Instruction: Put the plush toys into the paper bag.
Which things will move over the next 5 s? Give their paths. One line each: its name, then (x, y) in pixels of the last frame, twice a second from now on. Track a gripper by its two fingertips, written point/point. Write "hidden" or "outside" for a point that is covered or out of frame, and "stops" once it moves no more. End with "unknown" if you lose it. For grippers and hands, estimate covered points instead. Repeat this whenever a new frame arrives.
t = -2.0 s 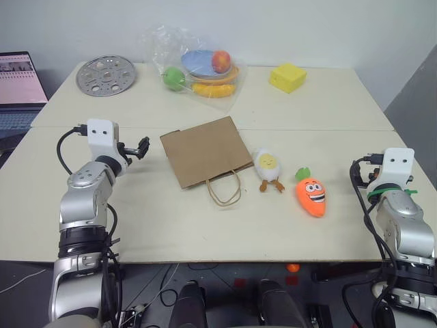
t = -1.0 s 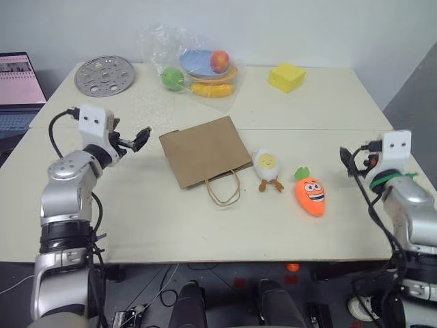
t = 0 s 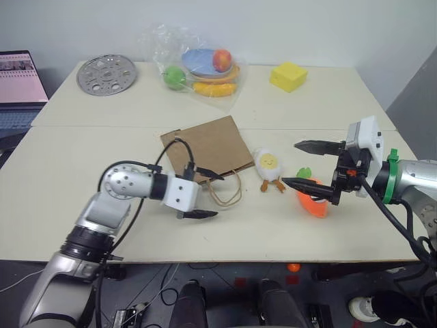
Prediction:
brown paper bag: (206, 153) (206, 153) (206, 153) (207, 147) (204, 146) (196, 149) (185, 127) (186, 135) (190, 133) (186, 135) (186, 135)
left gripper: (225, 179)/(218, 213) (238, 182)/(235, 204) (236, 185)/(236, 187) (221, 137)/(222, 139) (217, 122)/(218, 125) (194, 81)/(195, 83) (170, 12)/(172, 16) (185, 53)/(186, 56) (183, 64)/(184, 68) (185, 67)/(186, 70) (184, 68)/(185, 71)
right gripper: (281, 179)/(294, 145) (283, 180)/(298, 148) (282, 176)/(297, 144) (244, 171)/(257, 154) (210, 157)/(218, 149) (212, 163)/(217, 157) (210, 164)/(216, 158) (206, 156)/(213, 150) (240, 122)/(267, 109) (253, 172)/(274, 164) (266, 169)/(270, 166)

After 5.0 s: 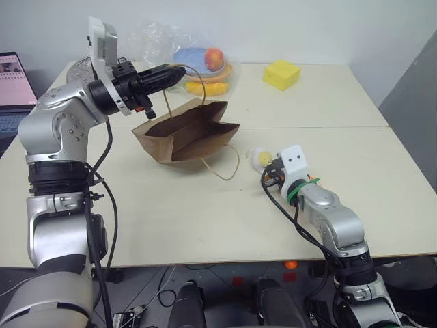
brown paper bag: (186, 135) (184, 136) (183, 136) (184, 136) (190, 139) (196, 140) stops
white egg plush toy: (264, 164) (250, 129) (205, 137) (178, 135) (190, 147) (197, 151) stops
orange carrot plush toy: (305, 191) (305, 191) (305, 191) (305, 191) (305, 191) (307, 192) (307, 192) (307, 191) (274, 160) (226, 148) (212, 135)
left gripper: (184, 68)/(185, 71) (188, 73)/(188, 77) (194, 72)/(195, 76) (202, 74)/(203, 78) (203, 79)/(204, 82) (202, 81)/(203, 85) (202, 85)/(203, 88) (203, 86)/(204, 90) (205, 88)/(205, 91) stops
right gripper: (266, 169)/(270, 166) (256, 135)/(262, 129) (211, 141)/(215, 131) (180, 139)/(185, 131) (183, 138)/(194, 127) (241, 152)/(263, 131) (296, 181)/(318, 174) (307, 203)/(316, 198) (284, 174)/(289, 169) (238, 159)/(243, 153) (217, 139)/(222, 134)

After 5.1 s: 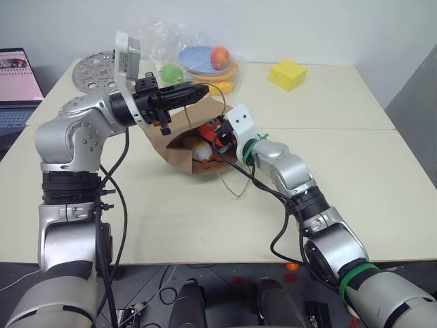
brown paper bag: (196, 137) (196, 139) (196, 141) (205, 149) (215, 159) (214, 168) (214, 167) (212, 161) (214, 154) (213, 153) (213, 158)
white egg plush toy: (199, 150) (199, 150) (197, 152) hidden hidden hidden hidden hidden hidden hidden (204, 157)
orange carrot plush toy: (211, 133) (214, 137) (212, 139) hidden hidden hidden hidden hidden hidden hidden (223, 154)
left gripper: (208, 87)/(209, 90) (209, 87)/(210, 91) (208, 87)/(208, 91) (208, 87)/(208, 90) (208, 85)/(208, 88) (213, 88)/(214, 90) (219, 95)/(220, 98) (222, 96)/(222, 99) (219, 91)/(220, 94) (214, 87)/(216, 92) (177, 106)/(188, 120)
right gripper: (214, 134)/(219, 129) (213, 149)/(230, 133) (237, 182)/(259, 166) (234, 163)/(248, 153) (234, 135)/(240, 130) (232, 119)/(234, 116) (232, 122)/(234, 119) (233, 122)/(235, 119) (235, 115)/(238, 111) (233, 123)/(239, 119) (248, 140)/(265, 127)

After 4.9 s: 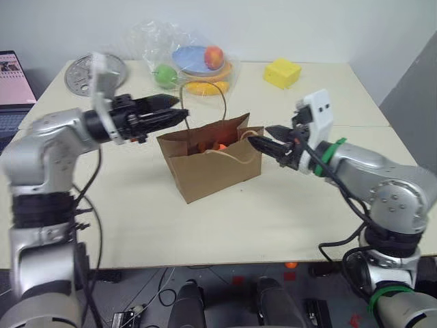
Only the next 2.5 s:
brown paper bag: (212, 158) (216, 158) (217, 159) (219, 161) (257, 176) (255, 177)
orange carrot plush toy: (223, 154) (227, 153) (227, 153) hidden hidden (268, 172)
left gripper: (180, 100)/(189, 112) (169, 130)/(183, 153) (179, 142)/(193, 161) (193, 154)/(195, 156) (224, 159)/(227, 162) (208, 143)/(212, 164)
right gripper: (247, 138)/(265, 128) (253, 148)/(266, 119) (237, 145)/(250, 110) (230, 137)/(245, 99) (326, 129)/(334, 92) (318, 148)/(325, 110)

